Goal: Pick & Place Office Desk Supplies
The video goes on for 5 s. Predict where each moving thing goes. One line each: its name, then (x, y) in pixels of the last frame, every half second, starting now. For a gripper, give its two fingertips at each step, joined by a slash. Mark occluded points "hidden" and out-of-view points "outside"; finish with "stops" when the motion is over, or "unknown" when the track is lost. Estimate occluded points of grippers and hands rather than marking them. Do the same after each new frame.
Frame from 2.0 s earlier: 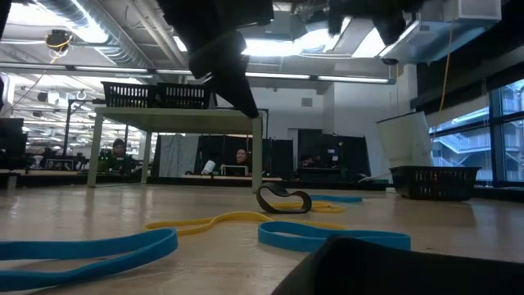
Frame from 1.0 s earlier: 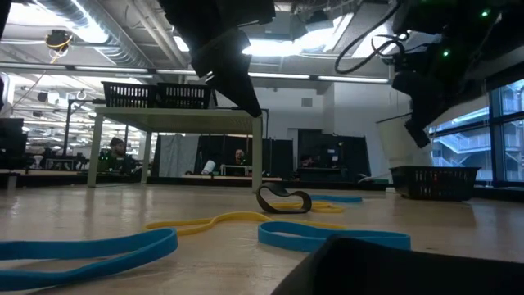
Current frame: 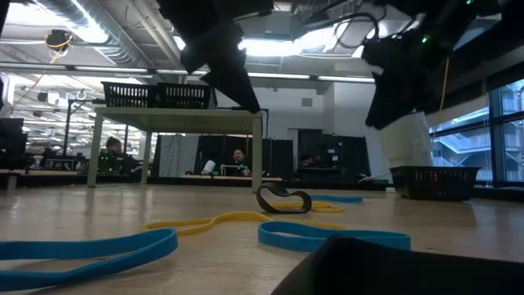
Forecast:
blue rubber band: (332, 198) (332, 198) (332, 198) (332, 198) (332, 176) (322, 106) (320, 25) (332, 49) (383, 111) (420, 152) (424, 154)
robot's left gripper: (254, 107)/(255, 112) (251, 97)/(250, 102) (252, 97)/(251, 101) (252, 97)/(252, 101) (253, 96)/(252, 101) (253, 96)/(252, 101) (253, 96)/(253, 101) (253, 96)/(253, 101) (258, 93)/(258, 97) (263, 90)/(264, 93) (263, 90)/(264, 93)
robot's right gripper: (368, 127)/(376, 130) (360, 183)/(361, 181) (346, 201)/(348, 196) (343, 204)/(344, 202) (344, 191)/(344, 191) (323, 103)/(323, 103) (304, 6)/(304, 6) (319, 34)/(319, 34) (406, 127)/(407, 127) (435, 158)/(435, 158) (428, 160)/(437, 155)

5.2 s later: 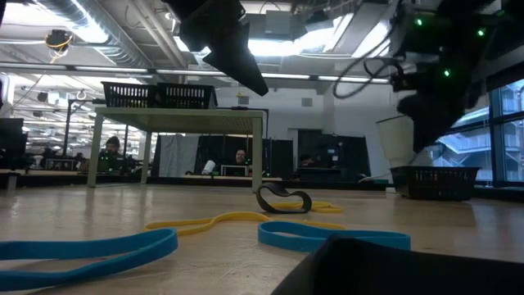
black rubber band: (284, 199) (284, 199) (284, 199) (284, 199) (279, 198) (280, 156) (287, 82) (295, 18) hidden hidden hidden
robot's left gripper: (263, 90)/(264, 93) (263, 90)/(264, 93) (266, 98)/(268, 96) (284, 175)/(286, 178) (270, 198)/(273, 199) (269, 199)/(269, 199) (292, 82)/(292, 81) outside outside outside outside
robot's right gripper: (416, 150)/(426, 145) (410, 141)/(419, 136) (401, 139)/(411, 137) (379, 130)/(388, 131) (378, 130)/(387, 130) (373, 127)/(383, 129) (355, 112)/(362, 119) (327, 21)/(316, 38) outside/(314, 17) stops

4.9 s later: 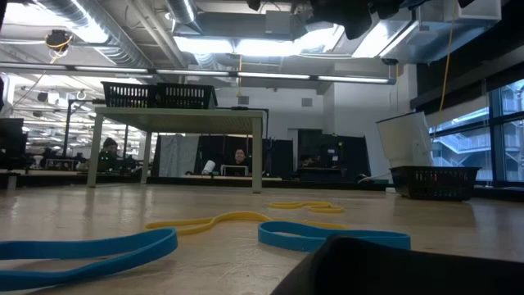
black rubber band: hidden hidden hidden hidden (315, 10) (349, 66) (394, 120) hidden hidden hidden hidden
robot's left gripper: outside outside outside outside (321, 10)/(332, 3) (318, 15)/(330, 8) (311, 30)/(323, 23) (307, 38)/(318, 32) (298, 52)/(308, 47) (289, 81)/(299, 79) (286, 184)/(291, 188)
robot's right gripper: outside/(315, 16) (322, 3)/(318, 12) (320, 8)/(320, 8) (321, 9)/(321, 9) (324, 18)/(324, 19) (345, 84)/(345, 84) (407, 137)/(407, 137) (428, 159)/(429, 158) (423, 160)/(430, 156) (418, 156)/(428, 152) (404, 141)/(413, 139)

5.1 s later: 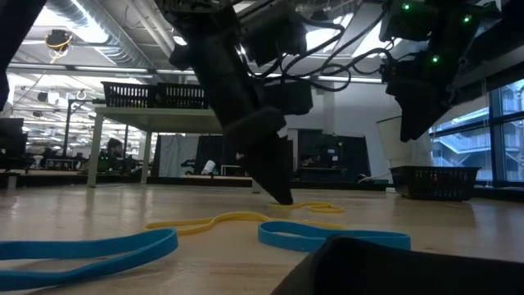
yellow rubber band: (307, 206) (307, 206) (304, 204) (301, 202) (301, 205) (306, 182) (305, 166) (294, 181) (282, 206) stops
robot's left gripper: (283, 198)/(286, 203) (280, 205)/(283, 210) (274, 212)/(275, 212) (275, 199)/(275, 199) (274, 199)/(274, 199) (286, 157)/(286, 157) (293, 106)/(293, 106) (292, 107)/(292, 107) (283, 113)/(283, 113) (275, 120)/(275, 120) (271, 122)/(271, 122)
robot's right gripper: (404, 141)/(413, 139) (403, 141)/(412, 139) (403, 141)/(412, 139) (402, 141)/(411, 139) (402, 141)/(411, 139) (389, 136)/(396, 137) (353, 81)/(346, 94) (330, 111)/(323, 127) (318, 141)/(309, 152) (332, 206)/(314, 200) (328, 214)/(317, 213)

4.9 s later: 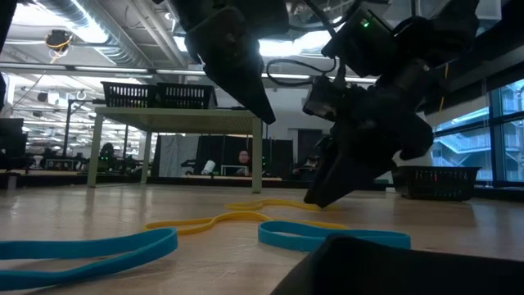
yellow rubber band: (282, 206) (282, 206) (283, 206) (284, 206) (284, 207) (285, 201) (286, 185) (286, 170) (311, 150) (340, 129) (364, 113)
robot's right gripper: (328, 214)/(316, 212) (330, 217)/(321, 214) (339, 216)/(322, 215) (347, 217)/(327, 217) (345, 227)/(328, 223) (335, 226)/(329, 224) (331, 224)/(331, 224) (318, 142)/(318, 142) (312, 94)/(312, 94) (341, 66)/(341, 66) (383, 75)/(383, 75)

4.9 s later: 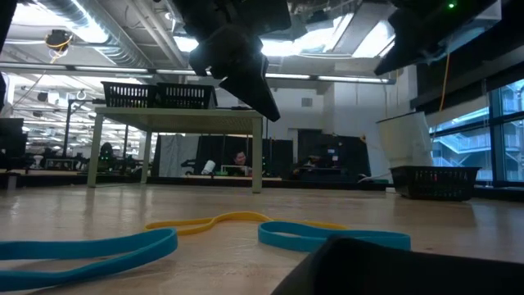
robot's left gripper: (275, 119)/(275, 119) (280, 116)/(280, 116) (280, 116)/(280, 116) (280, 116)/(280, 116) (286, 109)/(286, 110) (236, 130)/(232, 119) outside outside outside outside outside
robot's right gripper: (376, 74)/(376, 74) (414, 96)/(414, 96) (430, 108)/(431, 108) (428, 109)/(436, 108) (427, 109)/(436, 108) (434, 112)/(442, 113) (430, 110)/(439, 113) stops

